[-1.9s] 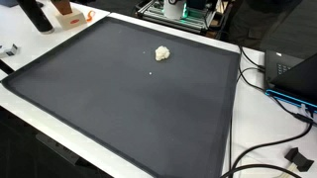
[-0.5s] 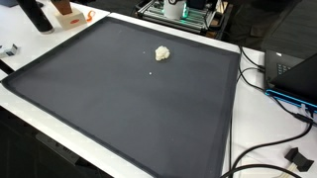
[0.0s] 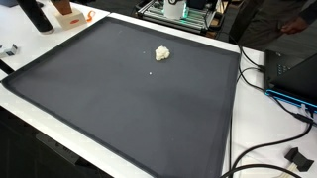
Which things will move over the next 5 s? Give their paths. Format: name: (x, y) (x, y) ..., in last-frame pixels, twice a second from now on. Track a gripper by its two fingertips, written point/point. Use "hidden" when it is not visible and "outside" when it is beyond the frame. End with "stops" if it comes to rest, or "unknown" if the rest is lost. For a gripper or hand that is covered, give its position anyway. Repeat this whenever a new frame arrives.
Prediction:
thin wooden stick: hidden hidden hidden hidden hidden (146, 8) (148, 23) (148, 31) (148, 36) (149, 39) (151, 39)
gripper: outside outside outside outside outside outside (143, 16)/(144, 16) (142, 24)/(143, 24) (143, 28)/(143, 29) (144, 31)/(144, 32) (146, 31)/(146, 32)

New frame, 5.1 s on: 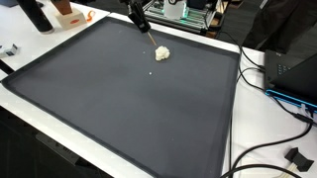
thin wooden stick: (152, 39) (156, 37) (163, 35) (166, 39) (169, 43) (165, 42) (164, 42) (165, 44) (167, 46) (170, 46) (170, 44)
gripper: (147, 31)/(146, 32) (152, 28)/(152, 30) (160, 26)/(162, 28) (169, 28)/(171, 30) (173, 34)/(176, 36) (170, 36)/(172, 38) (168, 37)/(170, 39) (171, 40)/(173, 42) (172, 42)/(174, 44) (176, 42)/(177, 43) (176, 40)/(178, 41)

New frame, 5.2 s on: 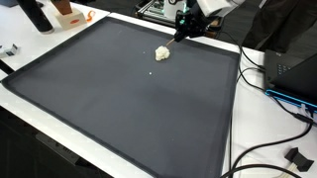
thin wooden stick: (169, 43) (168, 28) (166, 13) (160, 7) (160, 14) (161, 32) (161, 39) (161, 44) (161, 45) stops
gripper: (174, 37)/(177, 38) (173, 23)/(176, 24) (165, 1)/(169, 2) outside outside (159, 24)/(163, 24) (161, 33)/(163, 33) (160, 37)/(162, 37) (160, 39)/(162, 39) stops

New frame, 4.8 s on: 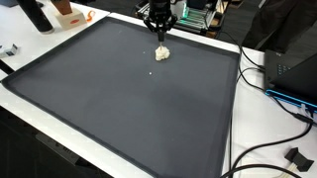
thin wooden stick: (160, 45) (160, 47) (160, 47) (160, 47) (160, 47) (160, 40) (160, 27) (161, 21) (161, 22) (161, 25) (163, 28)
gripper: (159, 40)/(162, 39) (159, 41)/(162, 41) (159, 42)/(161, 42) (158, 42)/(161, 42) (158, 41)/(161, 41) (158, 33)/(161, 32) (158, 18)/(161, 18) (159, 10)/(162, 10) (160, 7)/(163, 7) (160, 7)/(164, 7) (158, 20)/(161, 19)

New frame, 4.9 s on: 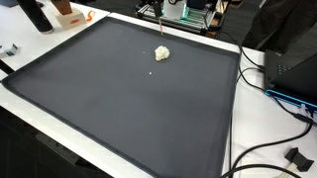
thin wooden stick: (161, 26) (167, 35) (173, 42) (175, 44) (176, 45) (176, 47) (176, 48) (176, 49) (176, 49) (172, 49) (168, 48)
gripper: (157, 17)/(160, 16) (163, 30)/(166, 29) (167, 36)/(169, 34) (168, 38)/(171, 36) (169, 40)/(171, 39) (169, 42)/(171, 40) (169, 43)/(171, 41) (169, 44)/(171, 43) (169, 44)/(171, 43) (166, 44)/(168, 43) (162, 42)/(164, 41)

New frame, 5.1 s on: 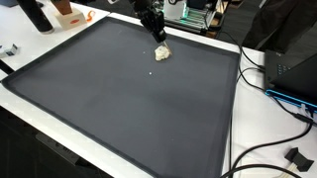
thin wooden stick: (168, 47) (163, 42) (153, 40) (147, 36) (145, 35) (146, 35) (146, 36) (145, 36) hidden hidden hidden
gripper: (162, 41)/(164, 41) (159, 34)/(160, 35) (150, 31)/(152, 33) (145, 28)/(147, 30) (144, 28)/(145, 31) (146, 30)/(147, 32) (146, 30)/(148, 33) (146, 31)/(147, 34) (144, 33)/(145, 36) (143, 35)/(144, 37) (144, 37)/(145, 40)

